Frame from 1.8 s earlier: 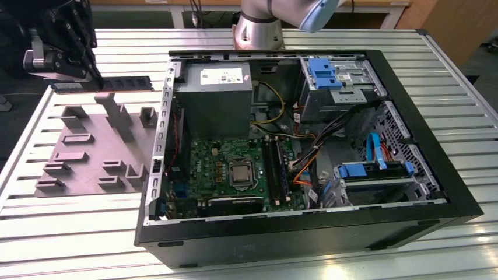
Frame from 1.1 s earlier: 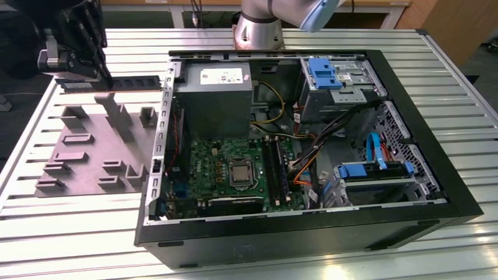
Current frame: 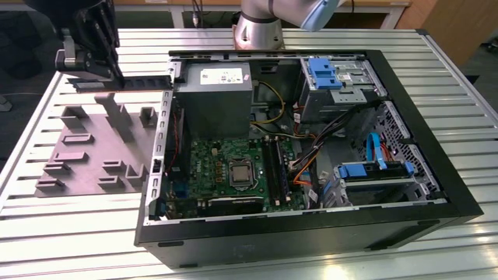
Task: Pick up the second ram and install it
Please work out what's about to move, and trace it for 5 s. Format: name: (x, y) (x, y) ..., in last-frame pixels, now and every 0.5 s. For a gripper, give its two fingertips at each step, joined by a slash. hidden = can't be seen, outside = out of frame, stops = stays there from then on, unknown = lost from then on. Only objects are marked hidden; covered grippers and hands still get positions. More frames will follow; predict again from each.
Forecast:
dark blue RAM stick: (121, 84) (128, 83) (135, 83) (142, 83) (150, 83) (158, 83) (166, 83) (174, 82) (182, 82) (191, 82) (200, 82)
gripper: (120, 91)/(119, 93) (126, 91)/(125, 93) (132, 90)/(131, 93) (138, 90)/(138, 92) (146, 90)/(146, 92) (154, 90)/(154, 92) (162, 89)/(162, 92) (171, 89)/(170, 91) (179, 89)/(178, 91) (187, 89)/(187, 91) (195, 88)/(195, 91)

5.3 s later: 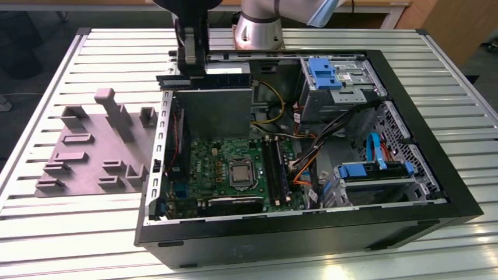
dark blue RAM stick: (205, 82) (206, 82) (208, 82) (210, 82) (213, 82) (219, 82) (226, 82) (234, 82) (242, 81) (248, 81) (251, 81)
gripper: (200, 88)/(200, 90) (206, 88)/(206, 90) (206, 88)/(206, 90) (206, 88)/(206, 90) (209, 88)/(209, 90) (215, 88)/(215, 90) (221, 87)/(221, 90) (229, 87)/(229, 89) (237, 87)/(237, 89) (240, 87)/(240, 89) (247, 87)/(247, 89)

